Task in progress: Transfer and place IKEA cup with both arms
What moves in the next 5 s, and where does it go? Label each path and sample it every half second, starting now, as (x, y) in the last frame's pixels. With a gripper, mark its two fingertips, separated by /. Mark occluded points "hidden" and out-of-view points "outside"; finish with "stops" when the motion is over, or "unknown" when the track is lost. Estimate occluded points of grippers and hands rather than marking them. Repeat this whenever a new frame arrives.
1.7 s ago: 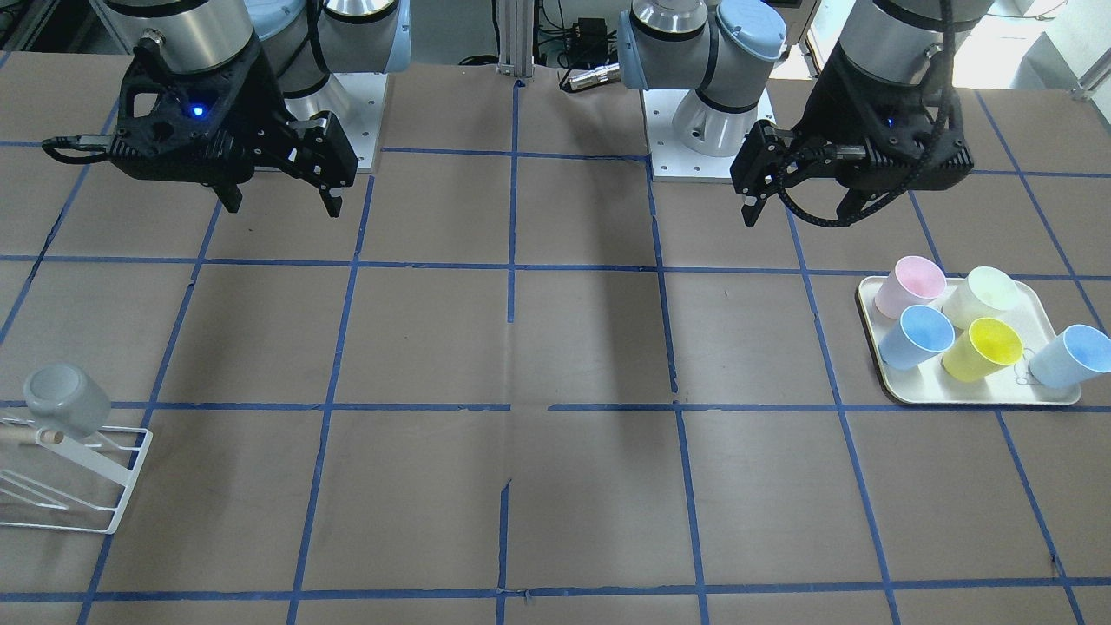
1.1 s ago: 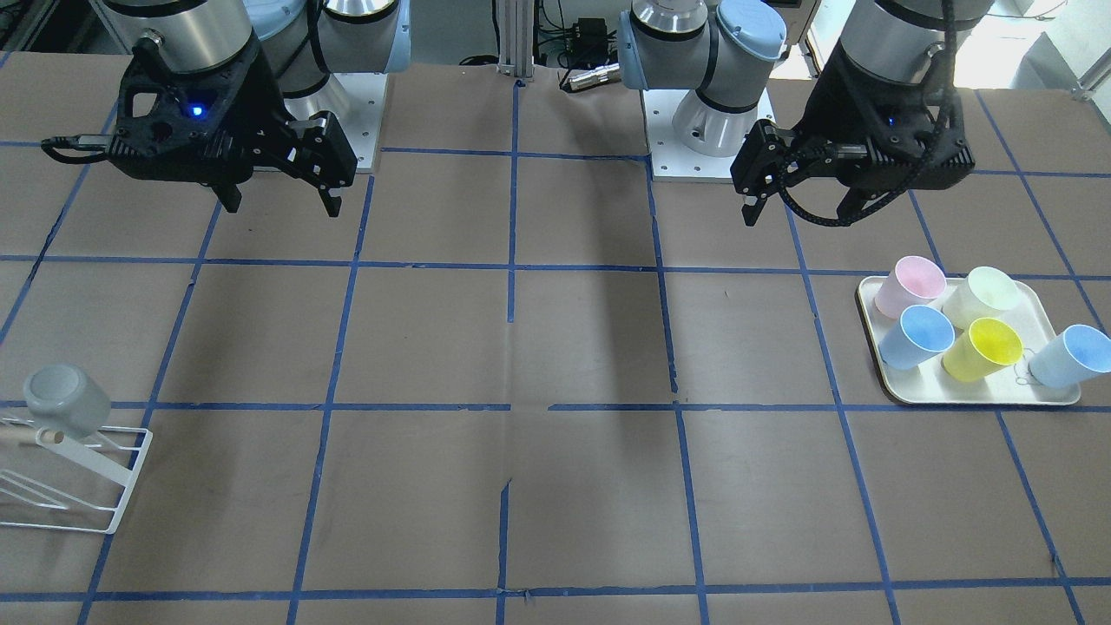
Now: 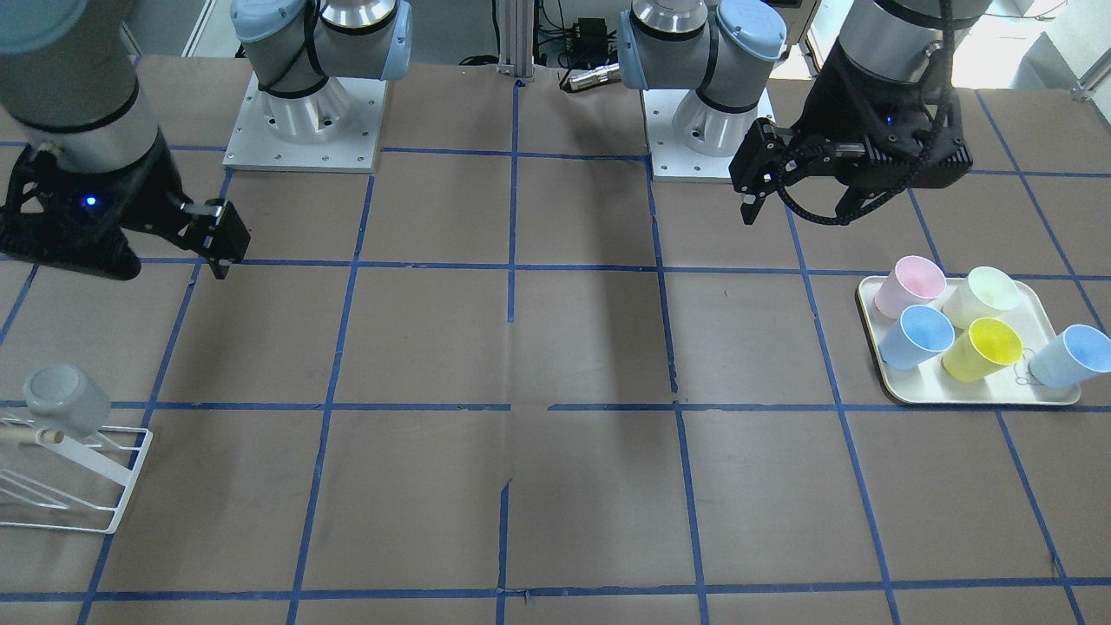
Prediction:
pale grey cup: (68, 401) (68, 401) (68, 401) (68, 401) (68, 401) (63, 394) (55, 381) (47, 369) (113, 310) (198, 241) (283, 171)
robot's right gripper: (222, 268)/(127, 251) (166, 343)/(69, 328) (119, 390)/(22, 386) (112, 389)/(22, 387) (110, 388)/(22, 385) (101, 393)/(28, 391) (94, 392)/(32, 390) (76, 363)/(11, 359) (74, 294)/(3, 291) (154, 213)/(93, 222) (288, 136)/(254, 164)

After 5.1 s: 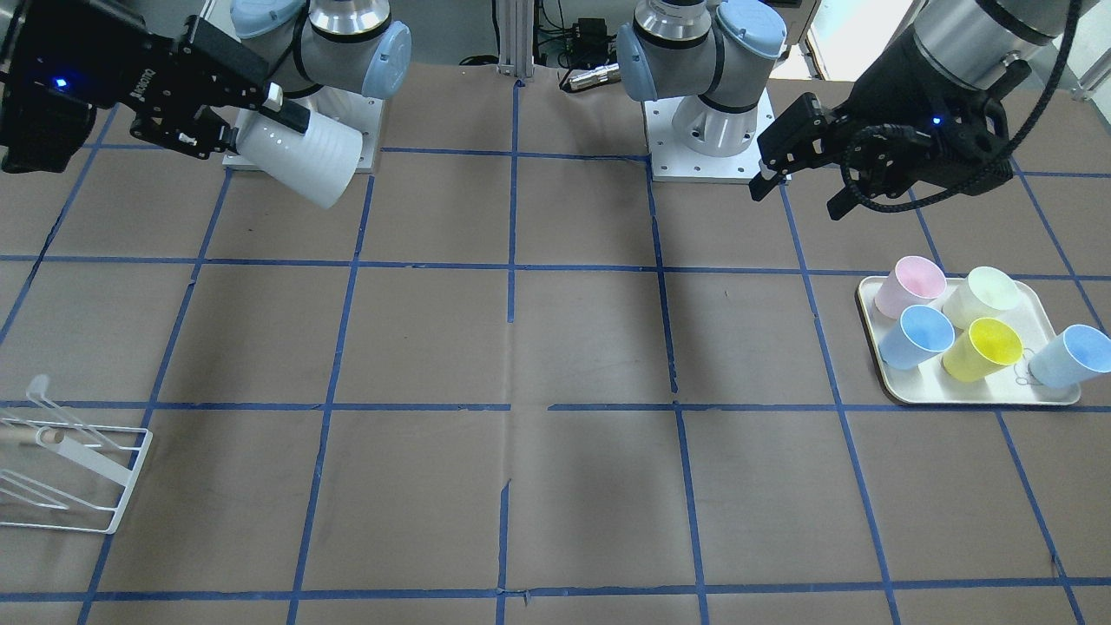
pale grey cup: (304, 154) (385, 108) (466, 61) (509, 40) (517, 42) (525, 45) (530, 49) stops
robot's left gripper: (825, 214)/(754, 197) (754, 229)/(707, 201) (688, 227)/(660, 188) (619, 195)/(612, 142) (580, 159)/(582, 94) (571, 141)/(572, 74) (565, 129)/(574, 55) (549, 135)/(558, 58) (537, 120)/(546, 43) (531, 115)/(536, 60) (529, 104)/(532, 66)
robot's right gripper: (311, 121)/(281, 152) (404, 54)/(393, 99) (474, 6)/(466, 59) outside/(506, 39) outside/(511, 40) (522, 5)/(510, 55) (522, 16)/(510, 64) stops

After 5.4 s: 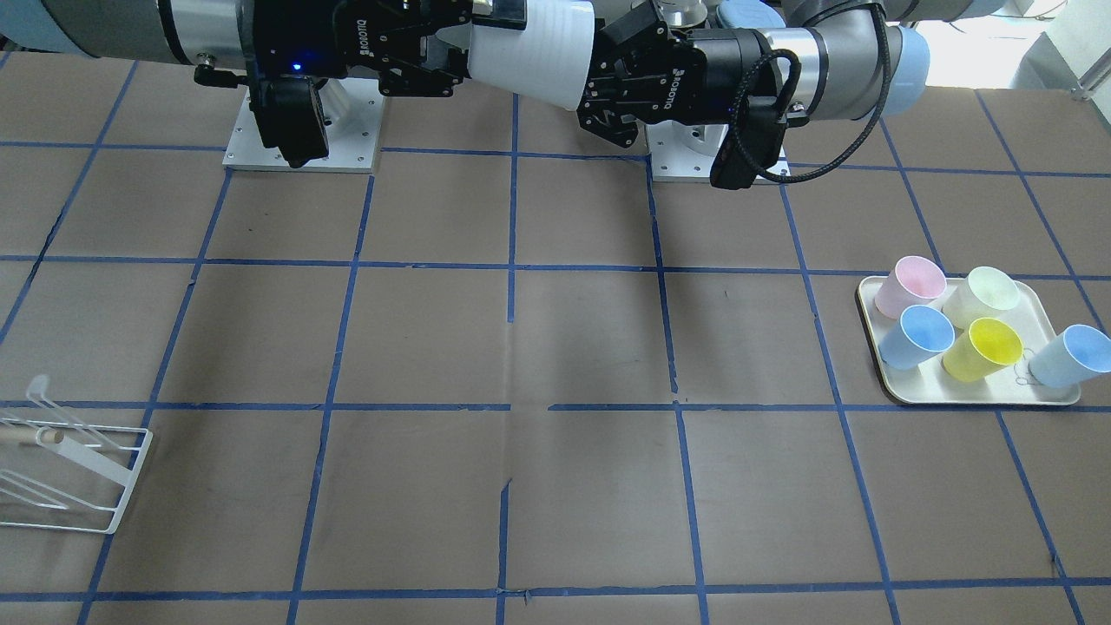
pale grey cup: (533, 49) (539, 62) (544, 75) (550, 88) (671, 149) (797, 211) (905, 244) (993, 243) (1081, 241) (1073, 267) (1062, 292)
robot's left gripper: (528, 92)/(529, 76) (527, 80)/(528, 75) (531, 79)/(531, 75) (560, 122)/(559, 118) (646, 214)/(644, 212) (805, 254)/(802, 254) (962, 247)/(960, 246) (1070, 227)/(1067, 226) outside (1109, 281)/(1108, 280) (1088, 300)/(1086, 299)
robot's right gripper: (524, 14)/(511, 62) outside/(497, 68) (469, 27)/(448, 93) (361, 138)/(317, 174) (255, 207)/(176, 208) (257, 204)/(165, 188) (304, 224)/(213, 209) (314, 239)/(224, 227) stops

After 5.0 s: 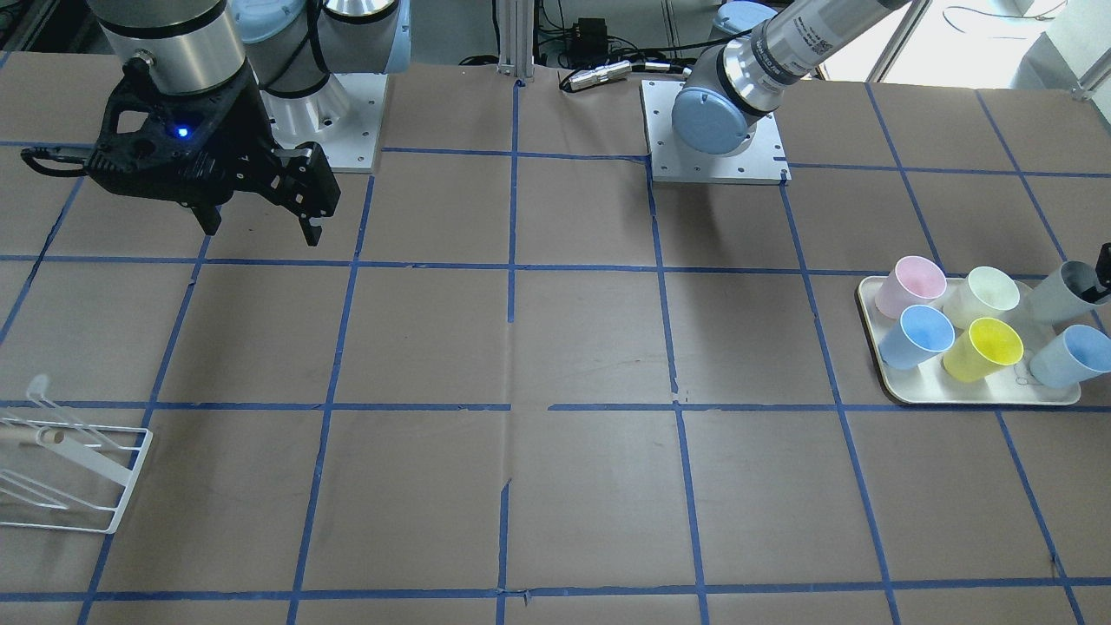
pale grey cup: (1062, 292) (1051, 295) (1039, 298) stops
robot's left gripper: (1089, 300)/(1087, 299) (1063, 305)/(1061, 304) (1058, 307)/(1050, 304) (1086, 310)/(1043, 293) outside/(1073, 280) outside/(1080, 254) (1067, 244)/(993, 233) (923, 227)/(847, 225) (818, 213)/(735, 217) (806, 210)/(721, 207) (826, 220)/(741, 218)

